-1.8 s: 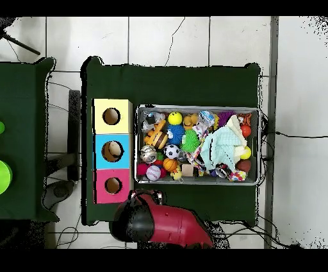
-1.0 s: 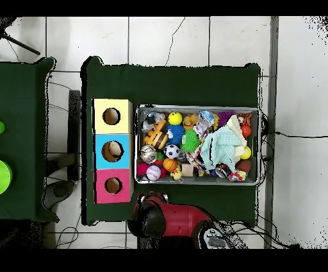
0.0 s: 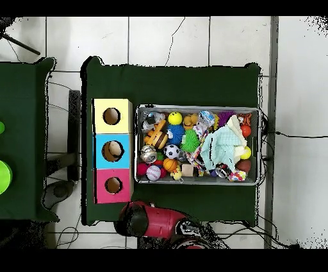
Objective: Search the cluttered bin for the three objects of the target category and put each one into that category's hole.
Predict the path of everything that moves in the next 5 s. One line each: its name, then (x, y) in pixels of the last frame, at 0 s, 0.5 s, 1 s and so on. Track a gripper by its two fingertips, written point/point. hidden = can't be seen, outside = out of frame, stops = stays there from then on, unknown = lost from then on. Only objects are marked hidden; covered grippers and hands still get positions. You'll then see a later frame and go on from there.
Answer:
gripper: (140, 202)/(149, 203) (140, 203)/(150, 204) (144, 199)/(153, 200) (151, 193)/(161, 193) (163, 182)/(173, 182) (171, 169)/(181, 169) (172, 157)/(182, 157) (172, 149)/(182, 149) (189, 144)/(199, 145) (208, 138)/(219, 139) (204, 137)/(214, 137)

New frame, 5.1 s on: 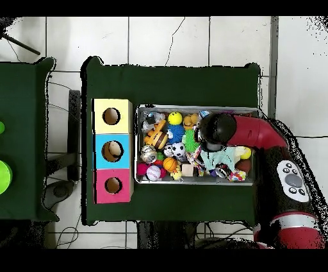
light blue cloth: (219, 147) (216, 147) (213, 147) stops
gripper: (201, 137)/(211, 138) (187, 138)/(197, 137) (183, 134)/(192, 134) (183, 129)/(193, 129) (185, 118)/(195, 118) (190, 116)/(199, 115) (197, 115)/(207, 114) (202, 111)/(213, 110) (199, 115)/(210, 114) (198, 119)/(208, 118) (201, 119)/(211, 118)

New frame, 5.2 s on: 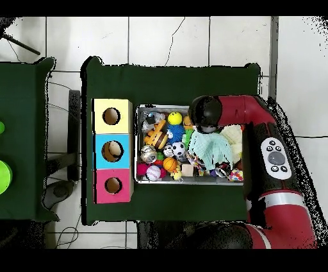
gripper: (202, 118)/(211, 116) (201, 114)/(211, 112) (197, 114)/(206, 111) (191, 118)/(200, 115) (190, 117)/(200, 113) (199, 117)/(208, 113) (205, 116)/(215, 113) (204, 125)/(214, 122) (199, 133)/(208, 129) (199, 138)/(208, 135) (201, 139)/(210, 137)

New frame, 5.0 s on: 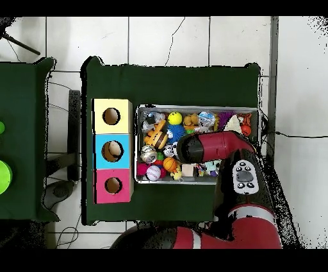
gripper: (201, 139)/(210, 137) (198, 137)/(208, 135) (193, 132)/(203, 130) (190, 131)/(200, 129) (188, 127)/(199, 125) (187, 126)/(197, 124) (190, 115)/(201, 113) (194, 108)/(204, 106) (200, 111)/(210, 109) (199, 115)/(209, 112) (193, 116)/(202, 114)

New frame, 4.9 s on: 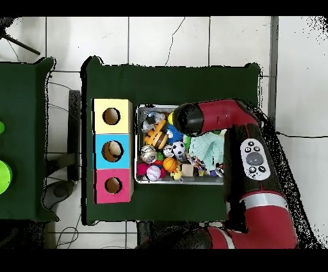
gripper: (193, 116)/(203, 114) (190, 118)/(199, 115) (190, 119)/(199, 116) (198, 117)/(207, 113) (204, 111)/(214, 107) (204, 109)/(214, 106) (199, 108)/(209, 105) (199, 114)/(208, 110) (204, 119)/(214, 116) (206, 119)/(216, 116) (210, 117)/(212, 117)

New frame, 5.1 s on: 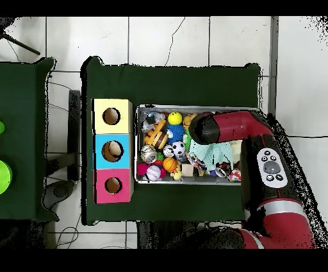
gripper: (210, 117)/(212, 117) (210, 117)/(212, 117) (207, 117)/(210, 116) (206, 110)/(206, 110) (205, 111)/(205, 111) (198, 115)/(198, 115) (196, 127)/(196, 127) (202, 134)/(202, 134) (206, 141)/(206, 141) (205, 144)/(205, 144) (219, 149)/(219, 149)

